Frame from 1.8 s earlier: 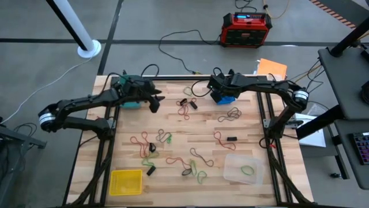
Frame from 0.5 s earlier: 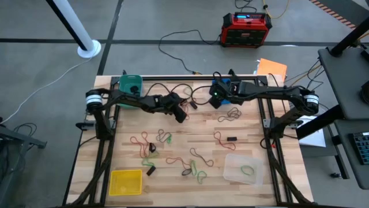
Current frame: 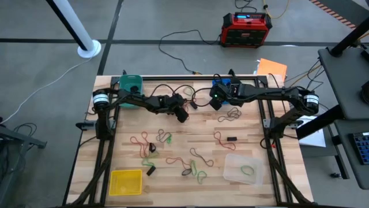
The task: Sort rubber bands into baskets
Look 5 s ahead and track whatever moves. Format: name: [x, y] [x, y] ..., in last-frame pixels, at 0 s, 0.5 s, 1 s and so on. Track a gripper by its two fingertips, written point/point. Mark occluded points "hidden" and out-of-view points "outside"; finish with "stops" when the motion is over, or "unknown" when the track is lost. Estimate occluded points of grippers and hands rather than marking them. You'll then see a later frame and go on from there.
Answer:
red rubber band: [183, 112] [184, 112] [182, 117] [176, 130] [170, 116] [171, 116] hidden hidden hidden hidden hidden
red rubber band: [186, 102] [186, 102] [182, 112] [176, 136] [171, 114] [175, 104] stops
robot's left gripper: [179, 108]/[183, 111] [181, 110]/[181, 110] [181, 118]/[181, 118] [171, 122]/[171, 122] [170, 112]/[170, 112] [167, 110]/[167, 110] [147, 159]/[147, 159] [126, 176]/[126, 176] [120, 184]/[120, 184] [127, 184]/[127, 184] [127, 179]/[127, 179]
robot's right gripper: [218, 93]/[223, 88] [218, 93]/[223, 88] [217, 93]/[222, 89] [212, 96]/[216, 91] [212, 96]/[216, 91] [211, 101]/[214, 96] [211, 104]/[214, 99] stops

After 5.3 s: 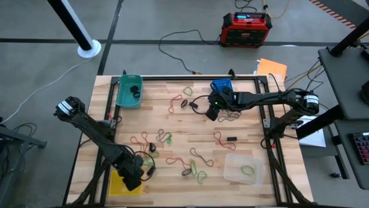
green rubber band: [169, 139] [169, 139] [169, 139] [169, 139] [169, 139] [169, 139] [169, 139] [170, 140] [193, 145] [221, 152] [238, 157]
robot's left gripper: [127, 178]/[129, 182] [136, 172]/[138, 178] [158, 144]/[158, 150] [164, 131]/[164, 135] [159, 117]/[160, 121] [157, 110]/[158, 115] [158, 111]/[159, 116] [159, 112]/[161, 117] [160, 112]/[161, 117] [161, 112]/[162, 117] [162, 114]/[164, 119]
robot's right gripper: [209, 105]/[213, 100] [207, 104]/[210, 99] [193, 115]/[195, 109] [191, 135]/[191, 128] [175, 136]/[176, 129] [170, 142]/[170, 135] [169, 142]/[169, 137] [169, 139]/[169, 139] [177, 138]/[177, 138] [209, 153]/[209, 153] [237, 166]/[237, 166]

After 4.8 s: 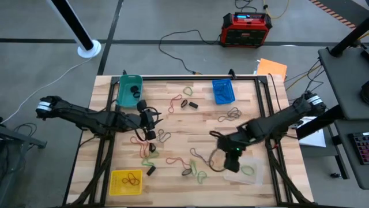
green rubber band: [238, 155] [237, 160] [236, 164] [235, 168] stops
thin black rubber band: [163, 136] [163, 136] [163, 136] [163, 136] [163, 136] [163, 136] [164, 136] [165, 136] [174, 133] [178, 131] [183, 132]
robot's left gripper: [162, 114]/[163, 118] [164, 114]/[165, 119] [164, 114]/[165, 119] [165, 121]/[166, 125] [163, 134]/[164, 138] [162, 136]/[163, 142] [161, 135]/[162, 141] [163, 137]/[163, 137] [175, 130]/[175, 130] [178, 129]/[178, 129] [181, 131]/[181, 131]
robot's right gripper: [227, 162]/[227, 162] [242, 167]/[242, 166] [238, 165]/[240, 162] [221, 145]/[223, 140] [206, 136]/[207, 130] [198, 133]/[198, 126] [198, 133]/[198, 127] [198, 133]/[199, 127] [198, 134]/[198, 128] [194, 134]/[195, 126] [181, 137]/[182, 127]

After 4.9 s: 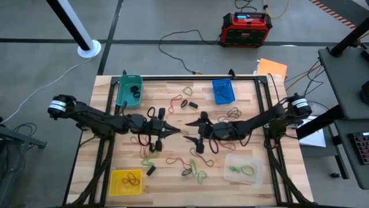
thin black rubber band: [183, 132] [184, 133] [184, 133] [197, 120] [210, 107] [223, 94] hidden hidden hidden [223, 92] [223, 92]
robot's left gripper: [180, 131]/[180, 131] [182, 131]/[182, 131] [182, 130]/[182, 130] [181, 124]/[181, 131] [178, 121]/[178, 131] [179, 122]/[179, 131] [178, 123]/[179, 132] [178, 123]/[179, 132] [168, 114]/[172, 119] [165, 110]/[169, 114] [166, 103]/[170, 107]
robot's right gripper: [183, 136]/[185, 125] [173, 136]/[174, 127] [174, 132]/[174, 132] [179, 130]/[179, 130] [208, 86]/[208, 86] [221, 77]/[221, 77] [220, 80]/[222, 79] [215, 83]/[219, 81] [212, 93]/[215, 90] [212, 110]/[216, 105] [210, 114]/[213, 108]

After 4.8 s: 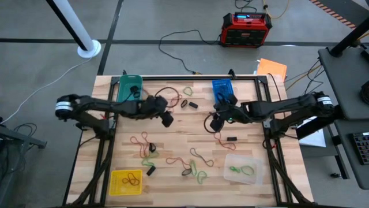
red rubber band: [175, 104] hidden hidden hidden hidden [170, 113] [157, 134] [137, 168] hidden [126, 181] [127, 182]
robot's left gripper: [167, 107]/[171, 111] [166, 103]/[171, 107] [169, 102]/[173, 106] [170, 104]/[173, 107] [171, 105]/[171, 105] [168, 107]/[168, 107] [158, 136]/[158, 136] [134, 168]/[134, 168] [125, 182]/[125, 182] [127, 180]/[127, 180] [127, 176]/[127, 179]
robot's right gripper: [210, 113]/[213, 107] [210, 116]/[213, 110] [210, 116]/[213, 110] [210, 116]/[213, 110] [210, 118]/[213, 112] [210, 120]/[213, 114] stops

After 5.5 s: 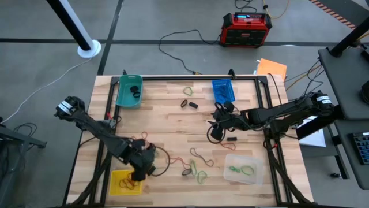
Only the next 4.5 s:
robot's left gripper: [146, 161]/[146, 165] [152, 140]/[152, 145] [153, 138]/[153, 145] [153, 142]/[152, 146] [154, 144]/[154, 145] [154, 128]/[154, 128] [137, 93]/[137, 93] [130, 90]/[131, 90] [129, 89]/[132, 92] [144, 96]/[148, 100]

